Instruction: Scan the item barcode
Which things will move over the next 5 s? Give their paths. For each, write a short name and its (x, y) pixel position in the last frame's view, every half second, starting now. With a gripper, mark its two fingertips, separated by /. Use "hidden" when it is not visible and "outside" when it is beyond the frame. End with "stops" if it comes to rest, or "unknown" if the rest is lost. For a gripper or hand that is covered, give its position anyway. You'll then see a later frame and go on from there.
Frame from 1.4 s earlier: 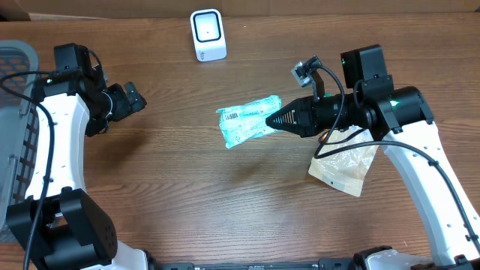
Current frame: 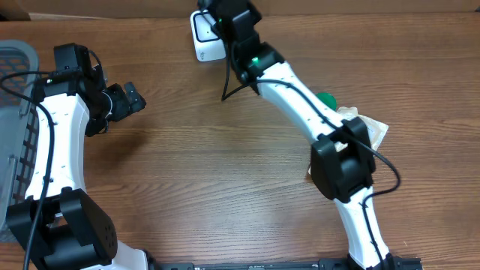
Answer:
teal packet: hidden hidden hidden (209, 20) (239, 33) (269, 45) (317, 92) (310, 126) (302, 156) stops
robot's right gripper: (231, 3)/(231, 3) (224, 14)/(224, 14) (224, 17)/(224, 17) (218, 20)/(218, 20) (219, 20)/(219, 20) (236, 14)/(236, 14) (338, 95)/(338, 95) (334, 136)/(334, 136) (336, 140)/(351, 144) (346, 124)/(383, 133) (360, 145)/(408, 153)

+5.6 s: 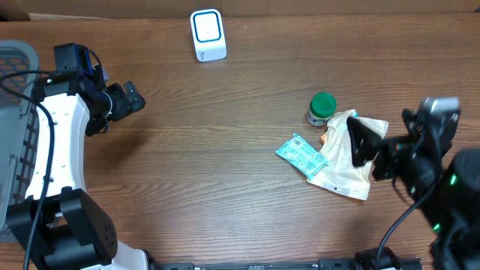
robot's left gripper: (107, 123)/(140, 105) (107, 123)/(140, 105) (107, 123)/(140, 105) (107, 123)/(140, 105) (107, 123)/(140, 105) (110, 119)/(143, 101) (123, 103)/(164, 92) (119, 100)/(162, 98) (131, 143)/(175, 150) (136, 154)/(177, 163) (136, 154)/(177, 163)
robot's right gripper: (352, 121)/(400, 112) (332, 147)/(372, 136) (322, 160)/(359, 148) stops

